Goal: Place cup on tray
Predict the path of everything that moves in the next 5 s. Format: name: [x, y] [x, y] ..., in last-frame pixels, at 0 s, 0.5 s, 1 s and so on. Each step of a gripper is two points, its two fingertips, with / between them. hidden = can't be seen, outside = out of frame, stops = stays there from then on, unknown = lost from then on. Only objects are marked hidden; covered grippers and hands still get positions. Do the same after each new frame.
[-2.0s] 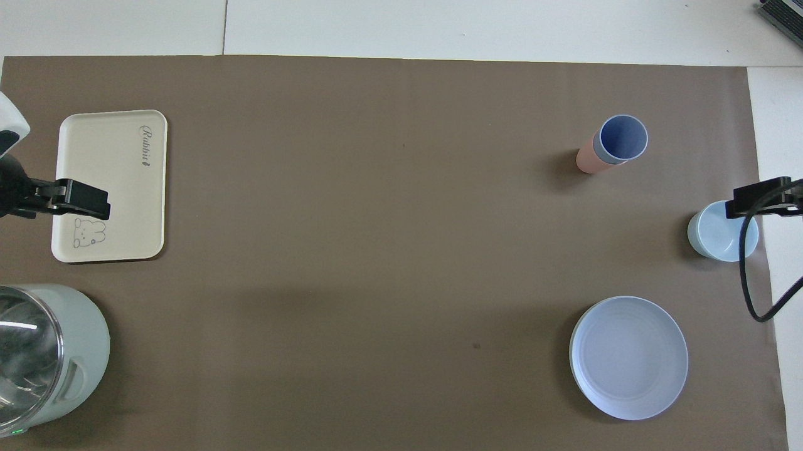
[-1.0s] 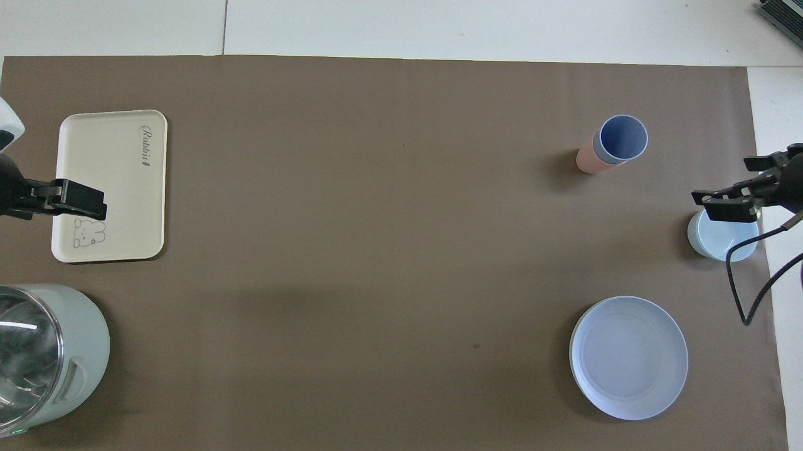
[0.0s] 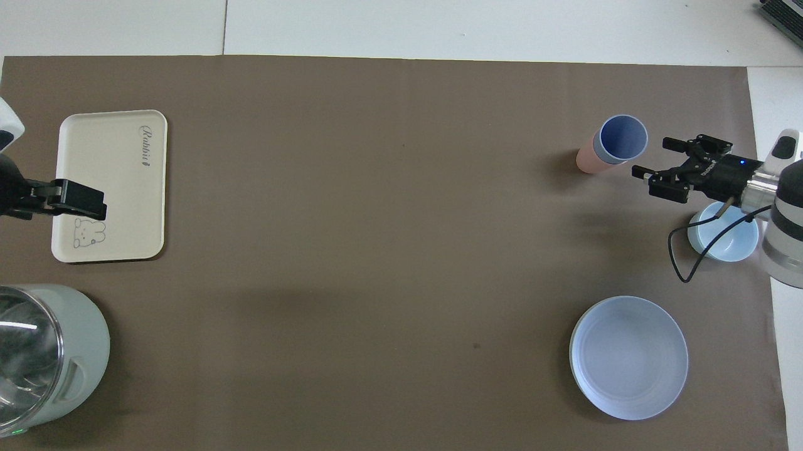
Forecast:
blue ribbed cup: [614, 144] [613, 142] [612, 141] [609, 138] [598, 124] [597, 126] [567, 144] [532, 160] [501, 176] [468, 182] [470, 180]
pink cup: [605, 149] [604, 148] [603, 147] [601, 144] [596, 129] [600, 134] [577, 152] [547, 171] [521, 188] [491, 195] [492, 193]
robot's left gripper: [98, 211]/[29, 211] [98, 211]/[29, 211] [98, 211]/[29, 211] [98, 211]/[29, 211] [98, 211]/[29, 211] [98, 211]/[29, 211] [104, 213]/[34, 212] [138, 224]/[72, 222] [230, 199]/[183, 212] [341, 170]/[307, 197] [393, 165]/[373, 188]
robot's right gripper: [655, 141]/[626, 166] [634, 140]/[608, 166] [618, 137]/[592, 164] [608, 136]/[584, 159] [594, 125]/[570, 151] [613, 126]/[587, 158] [595, 138]/[568, 177] [542, 156]/[513, 198] [511, 175]/[482, 216] [500, 173]/[471, 214] [502, 170]/[473, 212]

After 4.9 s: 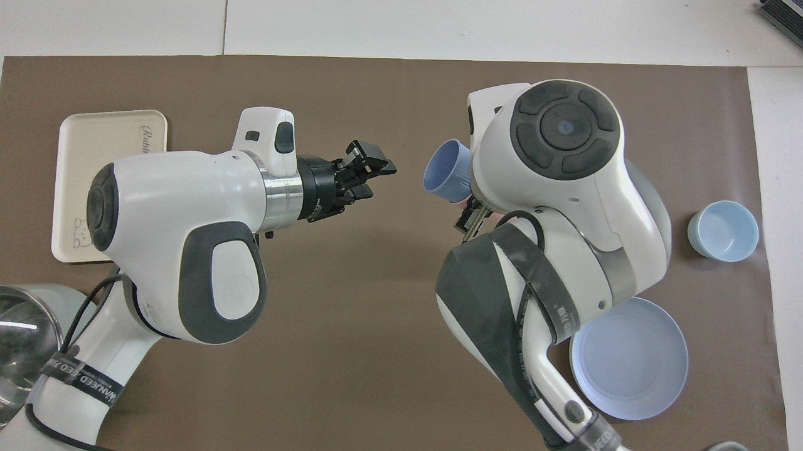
blue ribbed cup: [470, 180] [470, 180] [471, 180] [470, 180] [451, 161] [361, 117] [181, 114] [75, 138] [60, 153] [70, 162] [77, 168]
pink cup: [492, 193] [492, 193] [492, 193] [491, 193] [488, 194] [491, 187] [537, 124] [589, 90] [609, 103] [611, 120] [606, 129]
robot's left gripper: [387, 165]/[366, 187] [421, 177]/[402, 197] [436, 179]/[421, 195] [432, 180]/[429, 183] [423, 166]/[421, 169] [303, 102]/[301, 104] [128, 85]/[126, 87] [13, 125]/[10, 127] [22, 151]/[19, 152] [42, 159]/[39, 160] [45, 154]/[29, 161]
robot's right gripper: [502, 171]/[473, 212] [502, 170]/[473, 212] [502, 170]/[473, 212] [502, 171]/[473, 212] [503, 168]/[474, 209] [505, 163]/[475, 204] [564, 98]/[529, 134] [604, 77]/[573, 103] [619, 100]/[593, 124] [619, 117]/[595, 140] [612, 119]/[588, 143]

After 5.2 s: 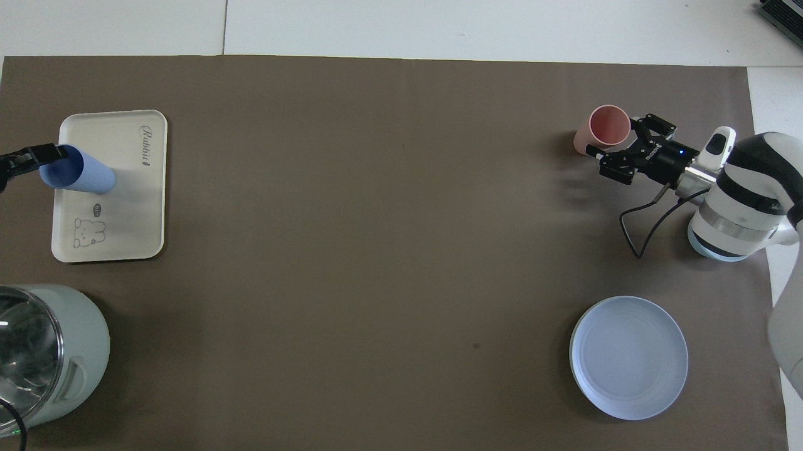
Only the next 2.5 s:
robot's left gripper: [53, 150]/[23, 162] [50, 141]/[17, 151] [61, 162]/[11, 154] [61, 215]/[7, 203] [79, 204]/[21, 202] [87, 202]/[31, 201]
robot's right gripper: [615, 118]/[587, 146] [633, 99]/[602, 131] [684, 100]/[652, 146] [711, 136]/[671, 183] [760, 185]/[695, 205] outside/[733, 226]

